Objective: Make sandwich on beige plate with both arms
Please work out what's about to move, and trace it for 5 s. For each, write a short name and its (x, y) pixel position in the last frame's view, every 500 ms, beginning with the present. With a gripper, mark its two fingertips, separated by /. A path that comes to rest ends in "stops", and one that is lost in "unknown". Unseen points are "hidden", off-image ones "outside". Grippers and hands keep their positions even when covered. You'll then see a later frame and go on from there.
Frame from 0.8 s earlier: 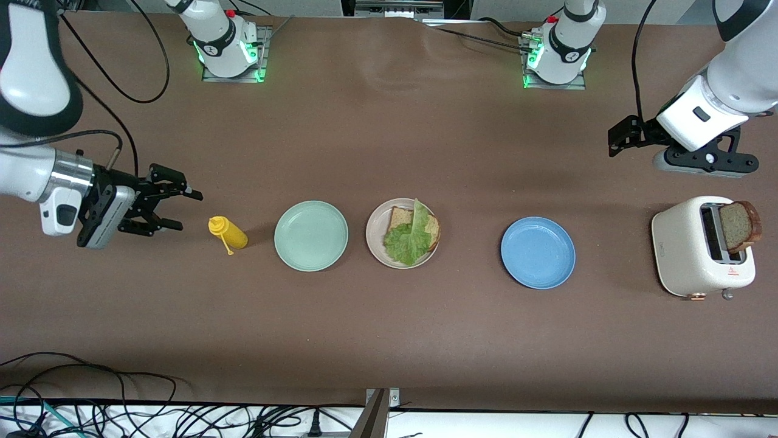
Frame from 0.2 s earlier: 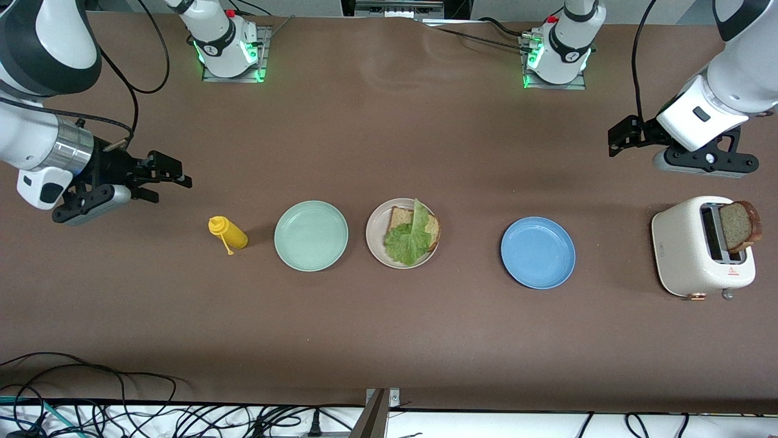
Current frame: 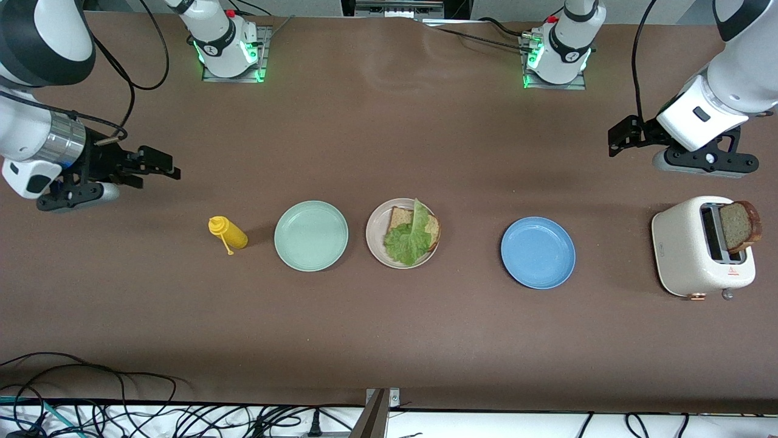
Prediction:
toasted bread slice: (739, 226) (739, 226) (739, 226) (739, 226) (739, 226) (739, 226) (739, 226) (742, 224) (733, 217) (682, 205) (596, 202)
robot's left gripper: (612, 152)/(660, 157) (612, 152)/(660, 157) (613, 152)/(661, 157) (674, 170)/(720, 167) (729, 201)/(775, 201) (728, 231)/(767, 232) (732, 232)/(753, 231) (739, 227)/(744, 226) (753, 210)/(757, 210) (701, 202)/(705, 203) (593, 190)/(597, 191)
robot's right gripper: (142, 183)/(177, 175) (104, 136)/(147, 141) (61, 123)/(105, 132) (56, 124)/(101, 133) (48, 125)/(94, 135) (39, 128)/(85, 138) (31, 125)/(77, 137) stops

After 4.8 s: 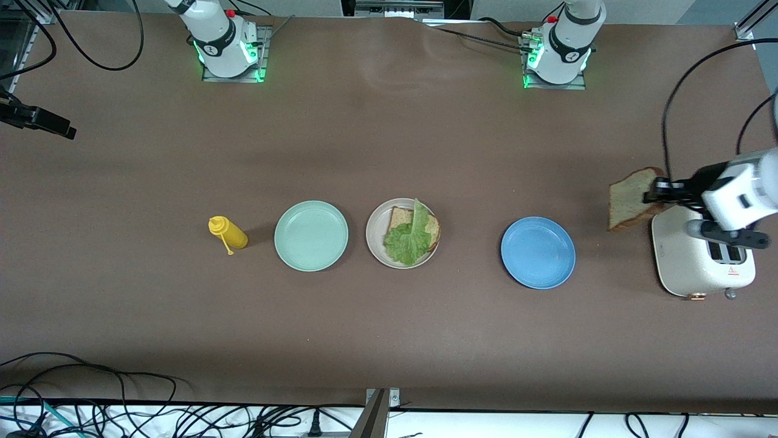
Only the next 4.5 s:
toasted bread slice: (636, 198) (549, 207) (463, 216) (421, 222) (413, 226) stops
robot's left gripper: (646, 197)/(650, 198) (521, 183)/(524, 185) (451, 210)/(453, 211) (423, 223)/(425, 224) (415, 225)/(422, 230) (431, 228)/(451, 243) (471, 210)/(498, 228) (576, 198)/(616, 210) (599, 156)/(647, 163) (618, 158)/(666, 162)
robot's right gripper: (25, 124)/(72, 134) (26, 124)/(72, 134) (27, 125)/(73, 135) (29, 127)/(75, 136) (24, 128)/(71, 137) (23, 131)/(71, 139) (24, 132)/(72, 140) (35, 136)/(83, 143) (55, 140)/(100, 143) (51, 140)/(98, 142)

